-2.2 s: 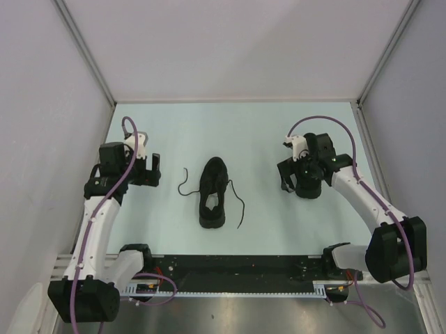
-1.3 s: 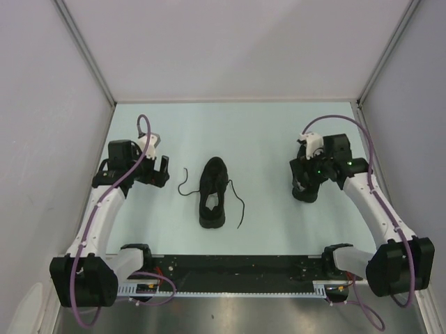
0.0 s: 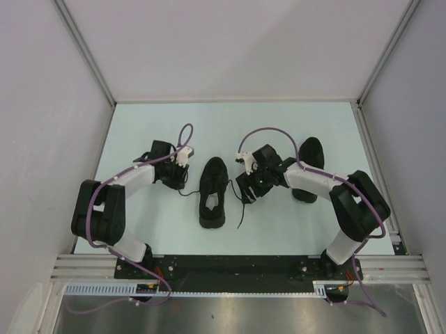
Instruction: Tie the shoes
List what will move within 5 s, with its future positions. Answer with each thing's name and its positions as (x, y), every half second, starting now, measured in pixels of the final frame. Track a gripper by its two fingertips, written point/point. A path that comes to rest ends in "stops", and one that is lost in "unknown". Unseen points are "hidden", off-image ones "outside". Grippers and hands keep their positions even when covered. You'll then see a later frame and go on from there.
black shoelace end: (184, 186) (183, 177) (182, 175) (182, 174) (182, 172) (181, 170) (181, 168) (184, 163) (187, 171) (185, 185) (186, 185)
black shoelace end: (239, 202) (239, 202) (240, 202) (240, 202) (238, 188) (235, 174) (232, 160) (222, 158) (200, 161) (187, 190) (194, 206)
robot's left gripper: (181, 185)/(184, 187) (180, 173)/(180, 173) (179, 170)/(179, 170) (178, 169)/(178, 169) (178, 169)/(178, 169) (179, 168)/(179, 168) (178, 168)/(178, 168) (177, 149)/(177, 149) (180, 169)/(180, 169) (181, 184)/(181, 184) (180, 186)/(180, 186)
robot's right gripper: (243, 202)/(253, 194) (240, 203)/(247, 198) (247, 199)/(247, 199) (247, 197)/(249, 195) (243, 203)/(244, 201) (254, 176)/(254, 176) (236, 150)/(236, 150) (235, 150)/(235, 150) (201, 146)/(201, 146) (171, 185)/(171, 185) (177, 178)/(182, 177)

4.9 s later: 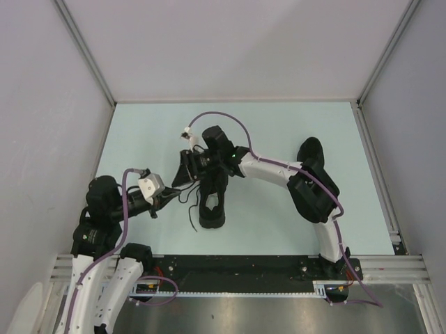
black shoelace end: (187, 192) (183, 164) (187, 164) (188, 166) stops
black shoelace end: (194, 205) (193, 207) (193, 207) (193, 207) (193, 207) (195, 205) (196, 203) (197, 202) (198, 201) (199, 199) (202, 195)
robot's left gripper: (181, 190)/(181, 190) (180, 152)/(180, 152) (183, 152)/(183, 152) (184, 157)/(184, 157) (184, 161)/(184, 161) (178, 160)/(181, 161) (169, 186)/(171, 198) (183, 220)/(178, 228) (192, 216)/(186, 223) (193, 219)/(191, 221) (193, 219)/(189, 221)
robot's right gripper: (173, 185)/(178, 184) (211, 157)/(216, 153) (210, 186)/(212, 177) (210, 187)/(211, 181) (210, 185)/(210, 185) (213, 180)/(213, 180) stops

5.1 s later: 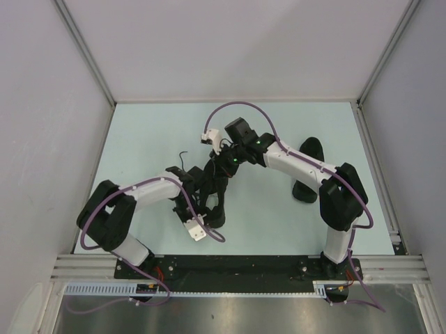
black shoelace end: (203, 193) (206, 188) (209, 183) (210, 182) (210, 182) (212, 179) (215, 175) (216, 175) (218, 176) stops
robot's left gripper: (191, 220)/(190, 220) (193, 221)/(193, 221) (209, 196)/(209, 196) (211, 183)/(211, 183) (211, 185)/(211, 185) (214, 179)/(214, 179) (219, 175)/(219, 175) (223, 177)/(223, 177) stops
robot's right gripper: (215, 177)/(215, 177) (217, 177)/(217, 177) (219, 176)/(219, 176) (219, 175)/(219, 175) (218, 174)/(218, 174) (217, 174)/(217, 174) (216, 175)/(216, 175) (224, 162)/(228, 160) (227, 172)/(230, 171) (223, 176)/(225, 176) (223, 174)/(223, 174)

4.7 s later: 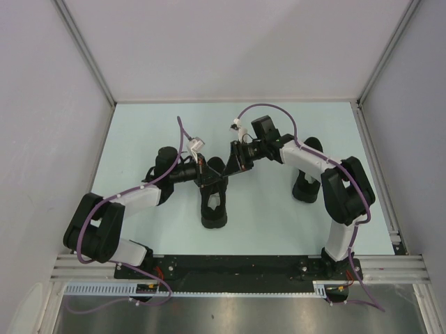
black shoelace end: hidden hidden hidden (187, 168) (187, 168) (187, 168) (188, 166) (224, 184) (240, 210) stops
black shoelace end: (220, 176) (221, 176) (224, 174) (229, 169) (232, 168) (233, 169) (233, 169) (232, 167) (226, 161) (218, 160) (211, 157)
robot's left gripper: (224, 177)/(224, 177) (224, 177)/(224, 177) (220, 179)/(222, 180) (197, 175)/(202, 183) (177, 163)/(182, 171) (175, 152)/(183, 156) (183, 165)/(183, 165) (229, 178)/(229, 178) (239, 182)/(240, 192) (209, 165)/(215, 173) (217, 163)/(217, 163)
robot's right gripper: (223, 175)/(224, 175) (224, 174)/(224, 174) (226, 171)/(226, 171) (231, 164)/(231, 164) (237, 163)/(237, 163) (238, 164)/(238, 164) (238, 164)/(238, 164) (237, 160)/(237, 160) (229, 153)/(229, 153) (217, 157)/(217, 157) (212, 149)/(212, 149)

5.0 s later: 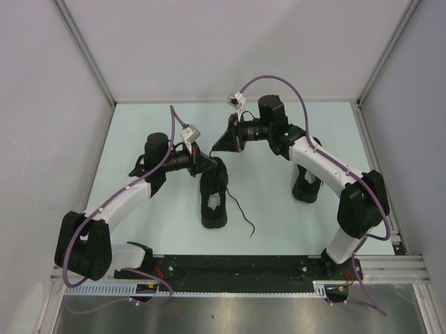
black shoelace end: (240, 211) (240, 210) (239, 210) (239, 209) (242, 194) (251, 194) (252, 196) (253, 197) stops
black shoelace end: (211, 157) (208, 153) (205, 148) (204, 147) (202, 146) (196, 146) (185, 150) (178, 155) (174, 160) (172, 170) (174, 175)
robot's left gripper: (217, 163)/(217, 163) (213, 153)/(213, 153) (207, 146)/(207, 146) (207, 146)/(207, 146) (204, 144)/(204, 144) (196, 140)/(196, 140) (177, 140)/(177, 140) (167, 142)/(167, 142) (158, 148)/(158, 148) (158, 164)/(158, 164) (160, 172)/(160, 172)
robot's right gripper: (212, 149)/(212, 149) (234, 157)/(240, 150) (234, 199)/(240, 191) (229, 205)/(236, 197) (239, 195)/(239, 195) (256, 194)/(256, 194) (259, 200)/(259, 200) (259, 200)/(259, 200) (262, 203)/(262, 203) stops

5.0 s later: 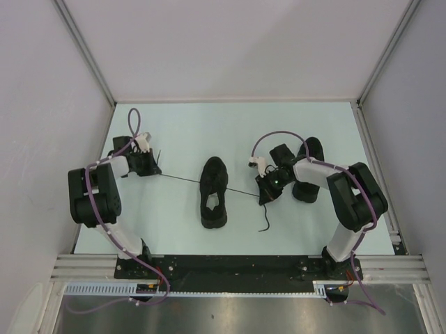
black shoelace end: (174, 175) (178, 180) (179, 182) (179, 182) (180, 182) (183, 182) (187, 182) (190, 182) (194, 182) stops
robot's left gripper: (160, 172)/(160, 172) (153, 161)/(162, 160) (137, 121)/(158, 139) (190, 182)/(190, 196) (192, 187)/(191, 195) (194, 187)/(194, 190) (198, 185)/(198, 185) (207, 179)/(207, 179) (211, 174)/(211, 174) stops
robot's right gripper: (260, 203)/(260, 203) (252, 183)/(264, 169) (258, 167)/(269, 146) (257, 188)/(266, 171) (258, 190)/(266, 175) (257, 190)/(266, 177) (255, 189)/(264, 178) (248, 186)/(255, 179) (239, 184)/(242, 181) (248, 191)/(253, 186) (257, 197)/(260, 193)

